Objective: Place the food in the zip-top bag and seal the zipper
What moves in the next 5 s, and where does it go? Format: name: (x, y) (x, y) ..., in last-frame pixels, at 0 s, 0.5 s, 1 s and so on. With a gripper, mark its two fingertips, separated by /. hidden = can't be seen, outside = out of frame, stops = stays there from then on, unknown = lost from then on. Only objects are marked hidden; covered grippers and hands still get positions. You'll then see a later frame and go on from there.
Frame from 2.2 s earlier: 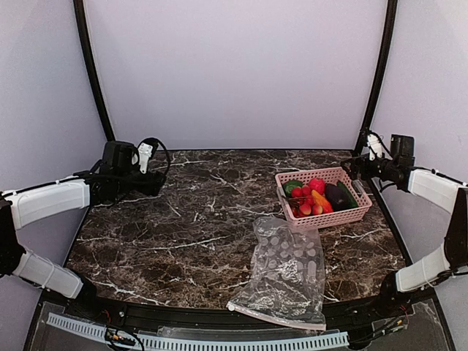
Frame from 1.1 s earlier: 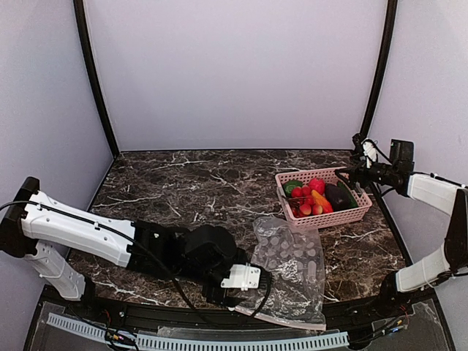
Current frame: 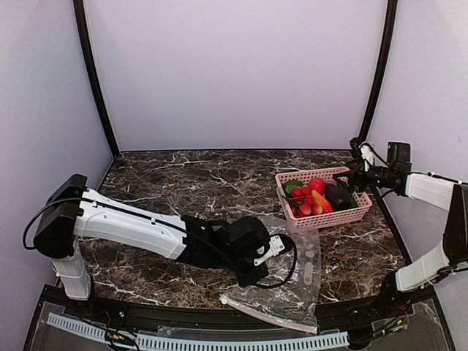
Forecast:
clear zip-top bag: (279, 273) (213, 231) (198, 222) (199, 227) stops
pink plastic basket: (322, 200) (322, 200) (322, 200) (322, 200) (322, 199) (320, 198) (316, 200) (324, 212) stops
purple eggplant: (336, 197) (336, 197) (336, 197) (336, 197) (336, 196) (332, 193) (321, 187) (318, 197) stops
green cucumber: (347, 195) (347, 195) (347, 195) (347, 195) (347, 194) (343, 189) (324, 181) (318, 189) (314, 190) stops
red apple: (316, 186) (316, 186) (316, 186) (316, 186) (316, 186) (315, 185) hidden hidden (301, 209) stops
green avocado: (292, 188) (292, 188) (292, 188) (292, 188) (292, 188) (292, 188) hidden (303, 225) stops
orange-red mango: (322, 202) (322, 202) (322, 202) (322, 202) (322, 202) (321, 200) (319, 193) hidden (325, 212) stops
bunch of red lychees: (304, 203) (304, 203) (304, 203) (304, 203) (304, 203) (307, 203) (319, 211) (331, 227) stops
robot's left gripper: (265, 268)/(265, 268) (197, 224)/(197, 224) (190, 219)/(207, 225) (177, 213)/(196, 218) (171, 210)/(190, 216) (171, 212)/(190, 218) (177, 212)/(196, 219) (197, 217)/(215, 228) (224, 219)/(240, 231) (232, 229)/(244, 242) (224, 234)/(233, 247)
robot's right gripper: (334, 177)/(346, 164) (309, 163)/(316, 158) (283, 176)/(291, 173) (272, 187)/(280, 183) (275, 188)/(284, 183) (275, 192)/(279, 190) (289, 210)/(291, 208) (312, 243)/(312, 240) (311, 243)/(311, 235) (316, 207)/(319, 192) (323, 181)/(330, 174)

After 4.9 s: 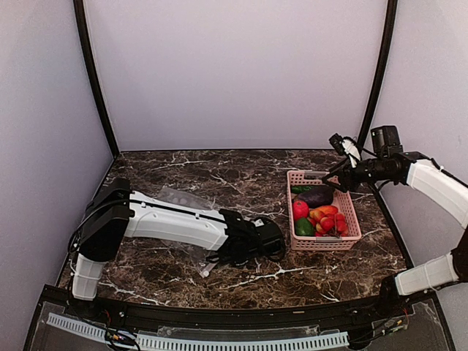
clear zip-top bag: (199, 227) (199, 227) (199, 227) (198, 227) (191, 222) (184, 206) (207, 187) (219, 181) (220, 180) (223, 177) (230, 174)
robot's left gripper: (225, 234)/(234, 247) (225, 235)/(233, 248) (230, 234)/(238, 248) (226, 233)/(233, 244) (222, 233)/(222, 234) (216, 199)/(216, 199) (240, 169)/(240, 169) (249, 167)/(249, 167) (242, 163)/(242, 163) (240, 158)/(240, 158) (227, 158)/(228, 159)
robot's right gripper: (323, 180)/(330, 172) (322, 184)/(329, 176) (321, 185)/(328, 177) (320, 186)/(327, 179) (320, 187)/(326, 179) (302, 153)/(308, 148) (260, 161)/(266, 159) (254, 158)/(260, 159) (257, 156)/(257, 156) (247, 156)/(253, 159) (259, 158)/(259, 158)

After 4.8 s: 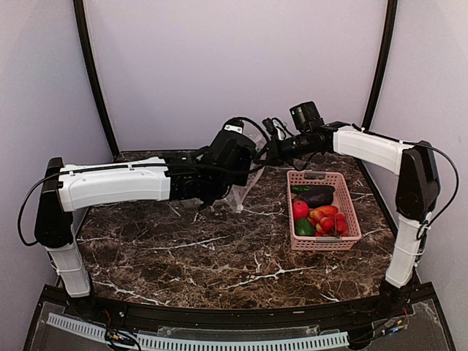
clear zip-top bag: (229, 175) (231, 172) (234, 169) (233, 168) (227, 171) (193, 170) (198, 175) (208, 186) (204, 191) stops
robot's left gripper: (233, 158)/(233, 158) (233, 156)/(259, 162) (239, 152)/(262, 160) (228, 146)/(232, 148) (220, 148)/(220, 148) (189, 143)/(189, 143) (204, 162)/(204, 162) (219, 181)/(219, 181) (214, 188)/(214, 188) (215, 192)/(215, 192) (215, 193)/(215, 193)
robot's right gripper: (255, 160)/(255, 160) (261, 156)/(261, 156) (261, 149)/(261, 149) (270, 159)/(270, 159) (265, 157)/(269, 159) (290, 146)/(294, 144) (307, 178)/(312, 170) (315, 191)/(320, 183) (318, 191)/(323, 181) (317, 201)/(323, 187) (322, 205)/(328, 193)

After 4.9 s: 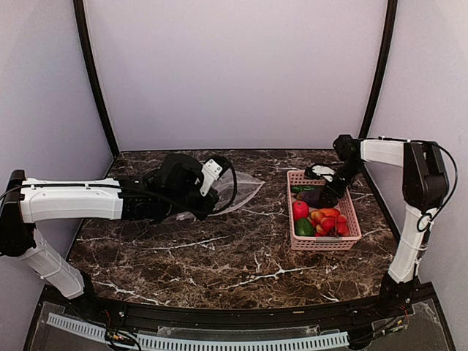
clear zip-top bag: (203, 195) (201, 191) (207, 182) (216, 178) (221, 182) (225, 189) (216, 188) (208, 184) (217, 181) (227, 178) (209, 184)
purple eggplant: (317, 197) (325, 176) (307, 172) (287, 177) (275, 178) (269, 175) (245, 184) (220, 191) (218, 187) (221, 183) (217, 188)
robot's left gripper: (215, 193)/(215, 193) (210, 189)/(210, 189) (222, 173)/(222, 173) (232, 171)/(232, 171) (249, 171)/(249, 171) (258, 180)/(258, 180) (242, 172)/(242, 172) (217, 148)/(217, 148) (251, 178)/(251, 178) (245, 158)/(245, 158) (215, 172)/(215, 172)
robot's right gripper: (320, 206)/(327, 192) (329, 191)/(336, 181) (317, 178)/(322, 167) (291, 182)/(293, 180) (282, 180)/(285, 184) (276, 173)/(281, 182) (276, 161)/(279, 174) (303, 146)/(303, 151) (273, 182)/(279, 179) (279, 176)/(286, 172) (308, 152)/(314, 150)

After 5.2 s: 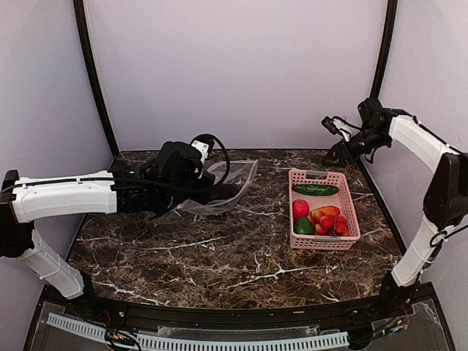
clear zip-top bag: (200, 189) (176, 172) (170, 193) (170, 194) (171, 194) (172, 195) (173, 195) (176, 193) (182, 191) (194, 192) (208, 195)
purple eggplant: (218, 192) (181, 202) (155, 208) (154, 208) (154, 208) (154, 208) (155, 209) (158, 209) (164, 208) (175, 207) (189, 206)
green cucumber: (315, 189) (315, 189) (315, 189) (315, 189) (315, 189) (314, 190) (314, 186) (315, 170) (291, 166) (267, 177) (255, 191)
robot's left gripper: (208, 176)/(208, 176) (150, 140)/(150, 140) (176, 175)/(176, 175) (179, 177)/(179, 177) (180, 178)/(180, 178) (183, 181)/(183, 181) (184, 181)/(184, 181) (189, 179)/(189, 179) (199, 172)/(199, 172) (212, 173)/(212, 173) (226, 180)/(226, 180)
robot's right gripper: (322, 164)/(329, 158) (324, 174)/(330, 168) (323, 175)/(329, 168) (328, 180)/(333, 171) (329, 188)/(333, 178) (324, 197)/(328, 186) (324, 201)/(326, 194) (330, 184)/(333, 176) (295, 181)/(296, 174) (275, 197)/(276, 196) (269, 203)/(271, 207)

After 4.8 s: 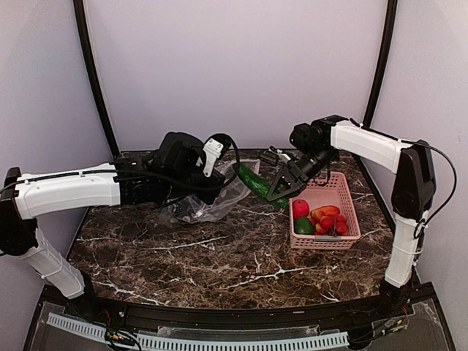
clear zip-top bag: (205, 194) (212, 199) (214, 198) (198, 176) (176, 179) (195, 189) (197, 189) stops
purple eggplant: (187, 206) (192, 207) (193, 205) (196, 198) (174, 204) (185, 207) stops
green cucumber: (260, 186) (244, 201) (219, 202) (197, 193) (169, 202) (189, 209) stops
robot's left gripper: (223, 178)/(223, 178) (235, 188)/(235, 188) (233, 185)/(233, 185) (175, 133)/(175, 133) (170, 140)/(170, 140) (195, 165)/(195, 165) (198, 169)/(198, 169) stops
robot's right gripper: (269, 199)/(270, 202) (267, 201)/(270, 208) (266, 191)/(267, 201) (297, 162)/(300, 158) (313, 188)/(320, 174) (325, 223)/(329, 209) (329, 230)/(333, 214) (334, 238)/(335, 225) (333, 243)/(334, 232) (332, 238)/(332, 233) (334, 217)/(335, 215)

